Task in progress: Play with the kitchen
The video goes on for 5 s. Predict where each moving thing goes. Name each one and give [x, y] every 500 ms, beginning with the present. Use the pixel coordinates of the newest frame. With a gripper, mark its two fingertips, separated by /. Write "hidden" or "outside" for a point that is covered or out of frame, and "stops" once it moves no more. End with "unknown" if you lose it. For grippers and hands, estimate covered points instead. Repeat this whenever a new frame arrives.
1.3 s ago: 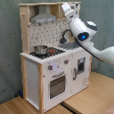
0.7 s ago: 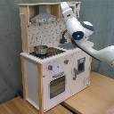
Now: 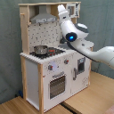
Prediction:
white toy microwave door: [73, 11] [73, 11] [73, 11] [73, 11] [73, 11] [73, 11] [73, 11] [75, 11] [78, 11] [80, 11] [82, 11]
white robot gripper: [62, 15]/[63, 19] [61, 16]/[62, 19] [62, 14]/[62, 18] [63, 12]/[63, 16] [65, 11]/[65, 14] [66, 10]/[65, 14] [67, 9]/[66, 12] [71, 9]/[70, 12] [75, 9]/[74, 13] [78, 9]/[78, 13] [81, 9]/[81, 13]

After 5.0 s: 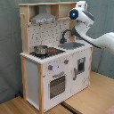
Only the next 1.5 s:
white toy microwave door: [82, 11] [84, 11] [85, 11] [86, 10]
white robot gripper: [81, 9]/[81, 13] [82, 9]/[82, 13] [84, 9]/[84, 12] [86, 9]/[85, 12]

